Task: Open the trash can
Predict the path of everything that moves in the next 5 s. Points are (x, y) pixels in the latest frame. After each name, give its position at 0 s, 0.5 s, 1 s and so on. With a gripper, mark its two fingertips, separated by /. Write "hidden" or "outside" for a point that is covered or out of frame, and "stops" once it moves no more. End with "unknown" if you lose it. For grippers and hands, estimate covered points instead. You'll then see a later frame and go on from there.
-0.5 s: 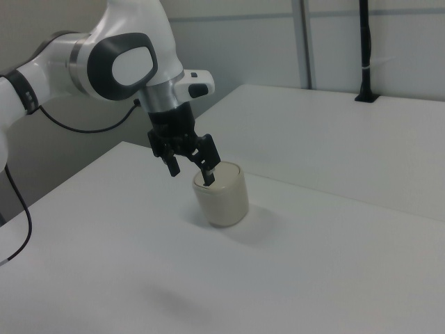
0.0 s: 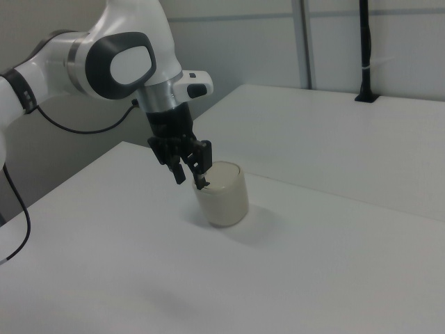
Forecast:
gripper: (203, 187)/(183, 182) (194, 186)/(193, 186) (191, 186)/(190, 186) (202, 179)/(201, 179) (211, 179)/(211, 179) (204, 178)/(204, 178) (204, 182)/(204, 182) (206, 177)/(205, 177) (198, 143)/(198, 143) (189, 171)/(189, 171) (197, 177)/(194, 177)

